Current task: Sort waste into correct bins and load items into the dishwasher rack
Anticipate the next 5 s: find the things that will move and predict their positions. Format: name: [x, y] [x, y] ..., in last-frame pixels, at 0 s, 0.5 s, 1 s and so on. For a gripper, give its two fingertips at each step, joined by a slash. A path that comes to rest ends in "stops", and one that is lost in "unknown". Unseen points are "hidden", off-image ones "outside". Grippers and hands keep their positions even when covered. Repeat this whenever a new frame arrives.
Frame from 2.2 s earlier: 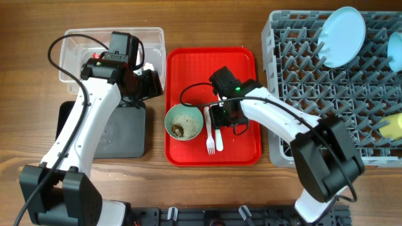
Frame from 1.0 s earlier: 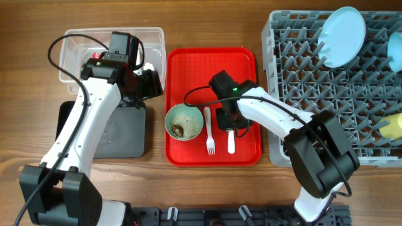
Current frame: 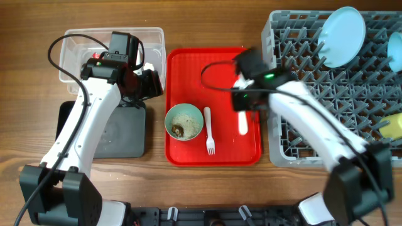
white plastic spoon: [241, 112] [264, 110] [281, 109] stops
white plastic fork: [209, 131] [209, 131] [209, 131] [209, 131] [209, 131] [210, 131] [218, 127] [226, 122] [226, 121] [254, 111] [288, 98]
robot's left gripper: [140, 96]/[161, 89] [140, 96]/[161, 89] [139, 96]/[161, 89] [130, 98]/[156, 88] [118, 100]/[143, 87] [118, 100]/[143, 87] [118, 100]/[143, 87] [118, 100]/[143, 87] [118, 100]/[143, 87] [127, 100]/[152, 88] [161, 104]/[188, 96]
robot's right gripper: [241, 102]/[244, 102] [287, 82]/[290, 82] [279, 92]/[293, 92] [232, 108]/[248, 104] [206, 132]/[223, 124] [208, 138]/[224, 131] [221, 129]/[231, 126] [227, 125]/[231, 124] [228, 126]/[230, 126] [272, 85]/[275, 85] [287, 100]/[290, 99]

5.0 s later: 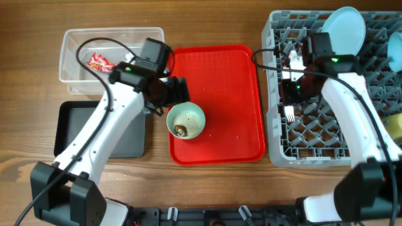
mint green bowl: [186, 121] [186, 121] [186, 121] [186, 119] [185, 118] [173, 116] [142, 113] [122, 112] [118, 112] [118, 107] [126, 105]
brown food scrap: [181, 130] [181, 130] [181, 130] [180, 128] [179, 126] [167, 123] [138, 117] [114, 122] [104, 135] stops
white rice: [188, 124] [188, 124] [188, 124] [187, 123] [187, 122] [174, 121] [141, 117] [117, 123] [113, 135] [117, 135] [118, 134]
robot's left gripper: [161, 104]/[188, 96] [177, 110]/[208, 103] [191, 116]/[218, 112] [200, 116]/[210, 115] [204, 116]/[204, 116] [193, 109]/[193, 109] [150, 96]/[150, 96] [125, 102]/[125, 102] [112, 101]/[112, 101] [108, 95]/[108, 95] [108, 94]/[108, 94]
robot's right gripper: [287, 100]/[290, 99] [279, 101]/[295, 100] [291, 96]/[312, 96] [292, 98]/[313, 98] stops

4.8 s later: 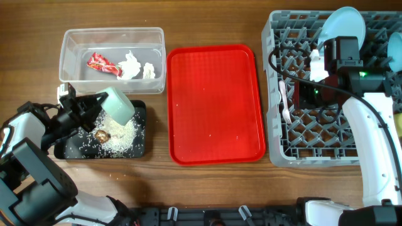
mint green bowl: [117, 105] [141, 104] [199, 99] [210, 103] [221, 106] [224, 102] [225, 96] [230, 91] [288, 49] [318, 32] [320, 37]
robot's left gripper: [107, 94]/[107, 94] [138, 94]/[138, 94] [208, 99]/[208, 99] [223, 103]/[223, 104] [202, 103]/[220, 106] [139, 99]/[165, 92] [130, 101]/[156, 92] stops
robot's right gripper: [294, 99]/[311, 99] [294, 99]/[311, 99] [294, 99]/[311, 99] [294, 99]/[311, 99] [282, 86]/[300, 87] [243, 89]/[259, 86] [236, 97]/[250, 97] [244, 98]/[244, 98] [315, 30]/[316, 30] [339, 22]/[339, 22] [328, 34]/[329, 33]

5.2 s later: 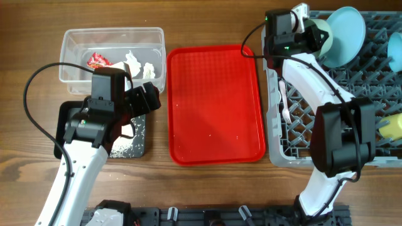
mint green bowl: [318, 38] [312, 38] [303, 40] [291, 44] [286, 50] stops
white rice: [119, 135] [119, 135] [119, 135] [119, 135] [119, 135] [119, 135] [119, 135] [126, 130] [131, 127] stops
black tray bin: [100, 129] [100, 129] [100, 129] [100, 129] [100, 129] [100, 129] [101, 129] [108, 124] [113, 120] stops
robot's left gripper: [129, 100]/[157, 91] [129, 100]/[157, 91] [129, 100]/[157, 91] [129, 100]/[157, 91] [129, 104]/[157, 95] [138, 115]/[143, 112] [143, 112]/[143, 112] [147, 96]/[147, 96] [153, 90]/[154, 90] [144, 97]/[161, 92] [133, 126]/[161, 117]
robot's right gripper: [324, 36]/[326, 35] [313, 42]/[320, 39] [306, 45]/[319, 39] [305, 34]/[331, 27] [282, 59]/[312, 55] [320, 69]/[323, 70] [326, 74]/[329, 75] [327, 75]/[329, 75] [326, 75]/[329, 75] [311, 70]/[330, 74] [291, 74]/[322, 78]

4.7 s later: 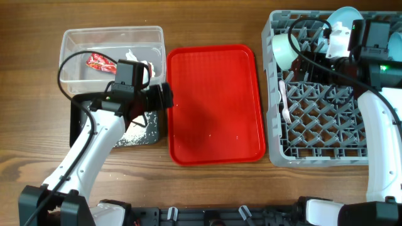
white rice: [132, 127] [131, 122] [130, 116] stops
robot's left gripper: [144, 102]/[172, 97] [127, 121]/[157, 113] [116, 128]/[148, 126] [115, 128]/[147, 126] [115, 128]/[147, 126] [115, 128]/[147, 126] [115, 129]/[148, 126] [115, 129]/[148, 126] [115, 129]/[148, 126] [115, 129]/[148, 126] [111, 130]/[143, 127]
robot's right gripper: [292, 66]/[324, 68] [294, 77]/[327, 80] [307, 100]/[345, 106] [305, 99]/[341, 105] [302, 100]/[337, 106] [312, 107]/[352, 111] [305, 102]/[347, 99] [290, 111]/[326, 108] [283, 116]/[317, 113] stops

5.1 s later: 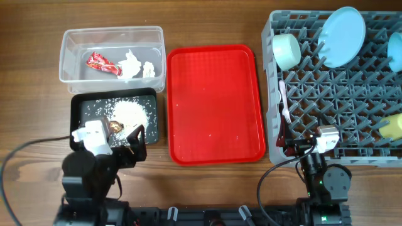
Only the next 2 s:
robot's left gripper: [111, 129]/[142, 126] [110, 119]/[140, 119] stops

